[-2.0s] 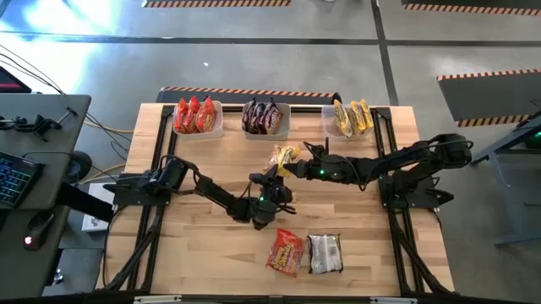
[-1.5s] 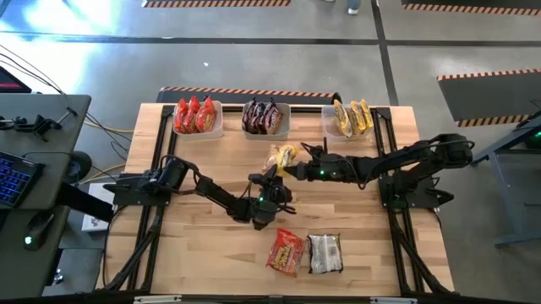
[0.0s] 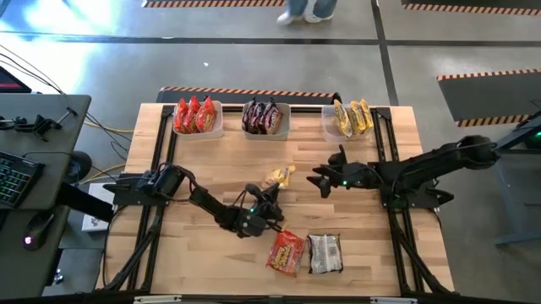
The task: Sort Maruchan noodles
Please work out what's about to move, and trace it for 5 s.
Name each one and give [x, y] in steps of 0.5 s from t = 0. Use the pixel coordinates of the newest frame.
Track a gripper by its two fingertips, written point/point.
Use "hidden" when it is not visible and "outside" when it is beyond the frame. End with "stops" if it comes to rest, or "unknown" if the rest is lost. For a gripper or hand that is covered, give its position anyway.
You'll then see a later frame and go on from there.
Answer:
yellow noodle packet: [278, 179] [284, 189] [287, 192] [286, 189] [285, 188] [284, 188] [282, 186] [299, 164] [325, 132] [337, 120] [336, 119]
robot's left gripper: [279, 184]/[279, 184] [288, 202]/[288, 202] [288, 205]/[288, 205] [286, 197]/[286, 197] [287, 201]/[287, 201] [290, 204]/[290, 204] [287, 215]/[289, 222] [267, 219]/[267, 222] [257, 207]/[257, 207] stops
robot's right gripper: [306, 177]/[312, 170] [308, 181]/[313, 174] [306, 188]/[314, 187] [289, 190]/[294, 192] [282, 188]/[287, 189] [283, 187]/[286, 186] [283, 185]/[285, 184] [293, 169]/[294, 167] [329, 122]/[333, 120] [334, 115]/[339, 113] [333, 117]/[337, 116]

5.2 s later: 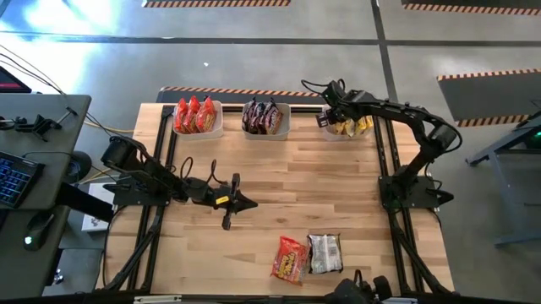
robot's left gripper: [258, 206]/[258, 206] [258, 206]/[258, 206] [258, 206]/[258, 206] [258, 207]/[258, 207] [265, 213]/[265, 213] [269, 226]/[269, 226] [285, 239]/[283, 246] [286, 240]/[284, 246] [286, 242]/[286, 242] [287, 240]/[287, 240] [288, 237]/[288, 237]
robot's right gripper: [332, 118]/[337, 116] [331, 117]/[341, 114] [337, 109]/[347, 105] [333, 112]/[333, 112] [317, 136]/[317, 136] [316, 151]/[316, 151] [316, 156]/[316, 156] [315, 158]/[315, 158] [310, 171]/[310, 171] [313, 212]/[312, 204] [302, 243]/[301, 232]

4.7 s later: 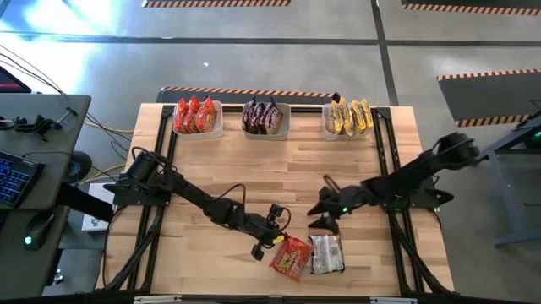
red noodle packet: [291, 258] [288, 255] [285, 252] [282, 250] [281, 248] [279, 246] [274, 246] [269, 244] [263, 239] [256, 233] [242, 210]
robot's left gripper: [288, 239]/[288, 239] [288, 237]/[288, 237] [288, 236]/[288, 236] [288, 235]/[288, 235] [289, 233]/[289, 233] [283, 232]/[282, 236] [266, 234]/[265, 246] [269, 234]/[268, 248] [264, 233]/[262, 247] [260, 232]/[259, 239] [247, 215]/[247, 221]
robot's right gripper: [309, 226]/[308, 215] [299, 252]/[296, 241] [294, 254]/[291, 242] [292, 252]/[289, 238] [289, 253]/[287, 243] [288, 251]/[286, 245] [285, 249]/[283, 242] [275, 250]/[273, 243] [270, 244]/[268, 237] [269, 240]/[268, 229] [273, 228]/[273, 214]

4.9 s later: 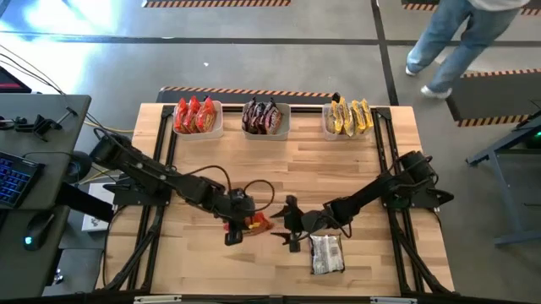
red noodle packet: [249, 225] [224, 166] [209, 111] [205, 101] [205, 102] [205, 103] [205, 105] [205, 106] [206, 108] [209, 110] [213, 111]
robot's left gripper: [250, 222]/[250, 228] [225, 168]/[227, 173] [207, 112]/[211, 113] [205, 109]/[210, 110] [204, 108]/[209, 109] [204, 108]/[209, 108] [204, 107]/[209, 108] [203, 110]/[208, 110] [205, 112]/[210, 112] [209, 109]/[214, 110] [211, 107]/[215, 108]
robot's right gripper: [270, 234]/[269, 220] [282, 201]/[282, 196] [279, 188]/[279, 187] stops

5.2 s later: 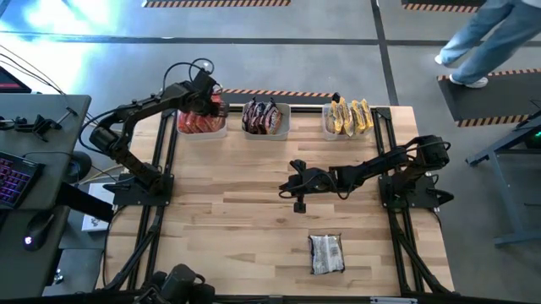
black and white noodle packet: [326, 254] [326, 254] [326, 254] [326, 254] [326, 254] [326, 254] [326, 254] [326, 254] [317, 250] [307, 245] [307, 245]
robot's left gripper: [211, 111]/[216, 112] [213, 114]/[220, 117] [211, 104]/[218, 107] [215, 109]/[215, 109] [213, 112]/[213, 112] [209, 101]/[209, 101] [237, 137]/[238, 137] [252, 180]/[252, 180] [265, 206]/[265, 207] [285, 228]/[283, 236] [289, 234]/[286, 244]
robot's right gripper: [279, 189]/[279, 189] [279, 189]/[279, 189] [279, 188]/[279, 188] [280, 189]/[280, 189] [280, 189]/[280, 189] [281, 192]/[281, 192] [314, 221]/[314, 221] [342, 250]/[342, 250] [334, 251]/[334, 251] [315, 231]/[315, 231] [310, 231]/[310, 231]

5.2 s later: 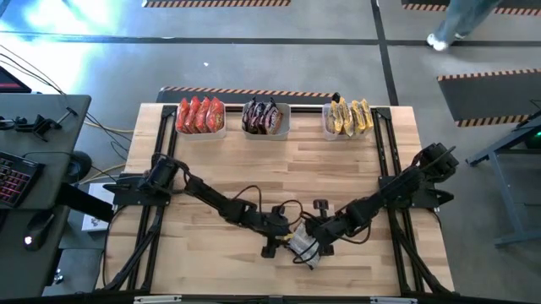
black and white noodle packet: [307, 245] [309, 243] [316, 235] [317, 227] [315, 229] [313, 231] [307, 229] [286, 215] [278, 208] stops
robot's left gripper: [291, 235]/[289, 244] [289, 245]/[289, 246] [302, 238]/[302, 238] [310, 229]/[310, 229] [312, 226]/[312, 226] [310, 231]/[310, 231] [279, 217]/[278, 224] [266, 213]/[265, 221] [262, 184]/[260, 191] [271, 185]/[267, 192] [272, 193]/[268, 199]
robot's right gripper: [308, 231]/[308, 231] [313, 232]/[313, 229] [323, 249]/[323, 233] [327, 237]/[329, 222] [329, 231]/[332, 218] [327, 227]/[328, 223] [321, 220]/[322, 220] [295, 203]/[295, 202] [280, 195]/[280, 194] [277, 192]/[276, 191] [276, 193]/[276, 193]

